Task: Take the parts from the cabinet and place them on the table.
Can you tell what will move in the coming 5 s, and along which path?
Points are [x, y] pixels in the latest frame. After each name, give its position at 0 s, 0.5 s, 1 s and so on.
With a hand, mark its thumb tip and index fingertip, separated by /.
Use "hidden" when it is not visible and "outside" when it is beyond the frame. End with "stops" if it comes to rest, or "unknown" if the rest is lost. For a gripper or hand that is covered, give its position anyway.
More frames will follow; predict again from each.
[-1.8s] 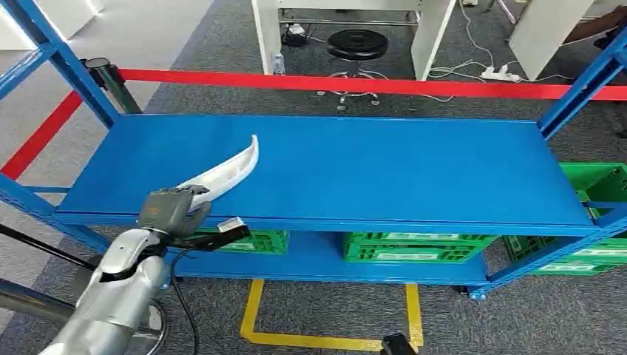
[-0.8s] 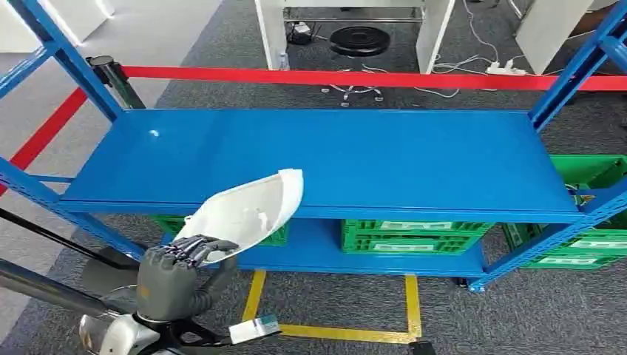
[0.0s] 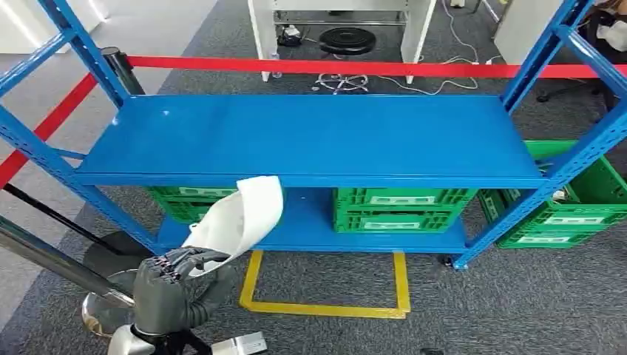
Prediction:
white curved plastic part: [238, 222] [241, 224] [246, 227] [249, 226] [250, 224] [249, 223] [248, 223] [246, 222] [246, 220] [250, 220] [254, 220]
left robot hand: [228, 267]/[228, 256] [230, 269]/[230, 258] [233, 269]/[234, 259] [237, 268]/[232, 257] [241, 268]/[228, 254] [242, 265]/[225, 251] [242, 263]/[223, 249] [241, 262]/[221, 248] [241, 259]/[222, 245] [244, 259]/[225, 243] [246, 258]/[228, 242]

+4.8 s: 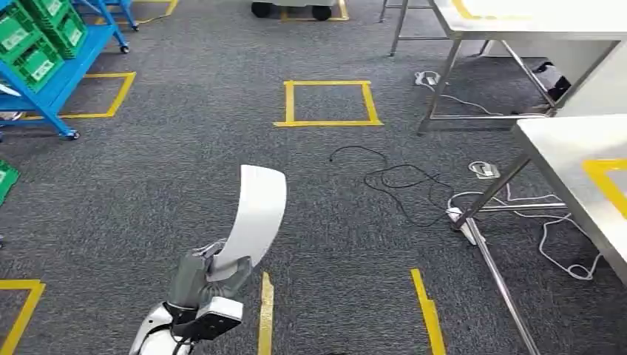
white curved plastic part: [254, 220] [254, 221] [259, 216] [261, 215] [261, 215] [258, 214] [251, 213] [244, 212] [233, 209] [225, 209] [222, 208]
left robot hand: [247, 258]/[228, 242] [246, 259]/[228, 242] [250, 255]/[233, 237] [251, 253]/[235, 235] [252, 252]/[235, 235] [249, 251]/[233, 234] [243, 249]/[227, 233] [237, 247]/[221, 232] [229, 244]/[211, 229] [222, 244]/[203, 230] [219, 243]/[200, 229]

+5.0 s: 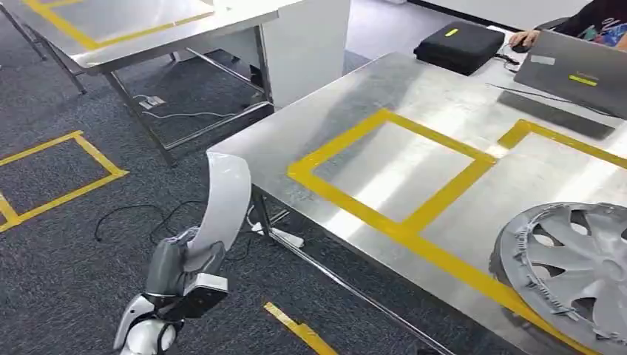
white curved plastic part: [222, 208] [220, 208] [218, 197] [225, 193] [234, 190] [237, 185] [225, 183] [218, 185] [215, 189] [209, 179] [203, 168]
left robot hand: [219, 243]/[200, 229] [217, 242]/[197, 229] [212, 231]/[195, 218] [214, 227]/[201, 212] [219, 224]/[210, 208] [228, 214]/[224, 200] [226, 206]/[225, 193] [228, 212]/[221, 184] [233, 222]/[217, 176] [219, 238]/[198, 186] [205, 255]/[179, 197]

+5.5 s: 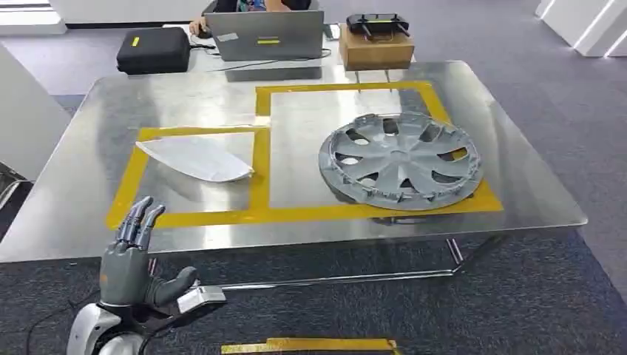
white curved plastic part: [197, 158] [205, 139] [202, 121] [211, 101] [213, 85] [218, 68] [225, 51] [222, 42] [241, 30] [285, 24] [333, 19]
left robot hand: [192, 271]/[162, 207] [153, 274]/[118, 218] [132, 280]/[102, 232] [107, 290]/[82, 259] [115, 317]/[91, 304] outside outside outside outside outside outside

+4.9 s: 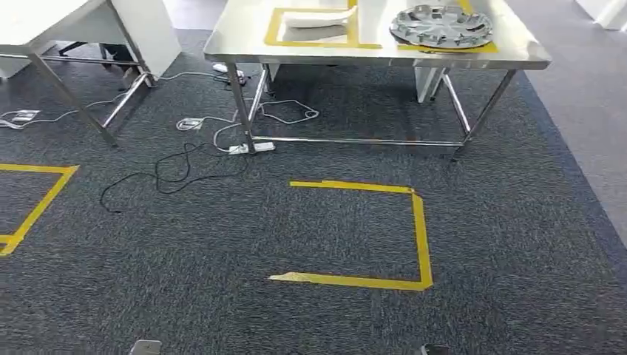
white curved plastic part: [319, 19] [389, 19] [470, 27] [560, 35] hidden hidden hidden hidden hidden hidden hidden

